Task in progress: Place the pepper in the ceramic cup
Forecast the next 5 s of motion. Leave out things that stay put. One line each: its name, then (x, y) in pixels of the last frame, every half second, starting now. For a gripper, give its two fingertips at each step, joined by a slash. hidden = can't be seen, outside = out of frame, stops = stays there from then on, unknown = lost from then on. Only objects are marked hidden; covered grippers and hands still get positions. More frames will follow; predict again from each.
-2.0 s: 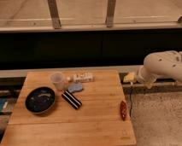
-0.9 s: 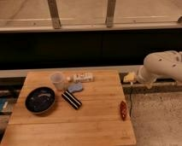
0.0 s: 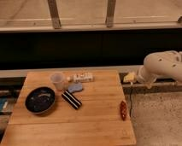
red pepper: (123, 110) (123, 110) (123, 110) (123, 110) (123, 110) (123, 110) (123, 110) (123, 110) (122, 108) (122, 104) (120, 92)
robot's right gripper: (125, 82)/(146, 86) (122, 89)/(144, 92) (118, 102)/(140, 105) (114, 104)/(135, 106) (112, 103)/(131, 106) (112, 104)/(131, 108) (112, 106)/(130, 110) (115, 109)/(126, 111) (120, 110)/(121, 110) (122, 103)/(123, 104) (120, 91)/(121, 91)

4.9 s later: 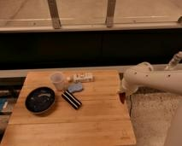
red pepper: (122, 94) (114, 83) (106, 73) (93, 70) (90, 69) (90, 68) (81, 64) (73, 61) (68, 63) (63, 66) (58, 68)
robot's right gripper: (122, 93)/(123, 93) (114, 82)/(115, 82) (106, 72)/(107, 72) (93, 68)/(94, 68) (89, 67)/(90, 67) (89, 67)/(90, 67) (79, 62)/(80, 62) (71, 59)/(72, 59) (64, 63)/(65, 62) (59, 66)/(60, 66) (56, 67)/(57, 67)

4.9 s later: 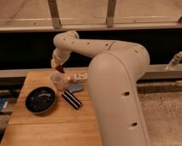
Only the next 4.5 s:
red pepper: (59, 68) (57, 69) (57, 71) (57, 72) (58, 72) (57, 72) (55, 71) (54, 73) (55, 75) (55, 76)
robot's right gripper: (56, 67)/(57, 66) (55, 69)/(56, 68) (54, 71)/(55, 71) (54, 71)/(55, 71) (56, 72)/(57, 71) (54, 71)/(55, 71) (51, 70)/(52, 69) (50, 72)/(51, 72) (46, 76)/(54, 72) (43, 78)/(58, 70)

